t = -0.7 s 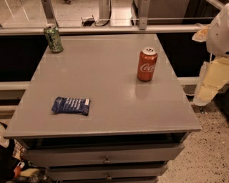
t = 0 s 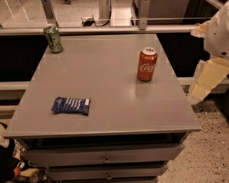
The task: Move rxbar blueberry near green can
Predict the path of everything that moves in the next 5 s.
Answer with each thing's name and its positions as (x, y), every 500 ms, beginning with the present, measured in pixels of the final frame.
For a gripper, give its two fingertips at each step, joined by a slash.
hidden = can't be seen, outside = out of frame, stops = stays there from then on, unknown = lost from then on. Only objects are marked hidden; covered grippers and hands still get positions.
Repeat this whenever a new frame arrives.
robot gripper: (191, 101)/(192, 33) (186, 103)/(186, 38) (167, 108)/(170, 47) (143, 111)/(152, 55) (121, 114)/(133, 63) (114, 118)/(128, 68) (107, 119)/(120, 71) (97, 121)/(109, 73) (84, 125)/(97, 77) (74, 130)/(88, 80) (69, 128)/(82, 86)

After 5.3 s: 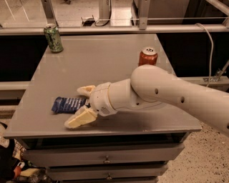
blue rxbar blueberry bar: (71, 106) (68, 108) (67, 109) (67, 103) (67, 88) (67, 72) (70, 55) (72, 42) (71, 41) (73, 39) (72, 39)
robot gripper: (67, 125)/(78, 90) (67, 113)/(72, 99) (66, 113)/(71, 99) (66, 108)/(70, 95) (66, 91)/(70, 80) (66, 75)/(70, 65) (67, 57)/(72, 49) (69, 45)/(73, 38) (67, 43)/(71, 36) (70, 41)/(73, 35) (68, 41)/(72, 35)

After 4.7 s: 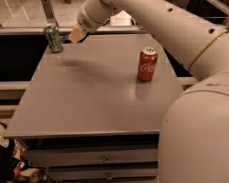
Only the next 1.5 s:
blue rxbar blueberry bar: (74, 38) (71, 40) (69, 43) (68, 45)
robot gripper: (70, 40)/(74, 34) (67, 41)/(71, 36) (64, 44)/(68, 39) (63, 47)/(67, 41)

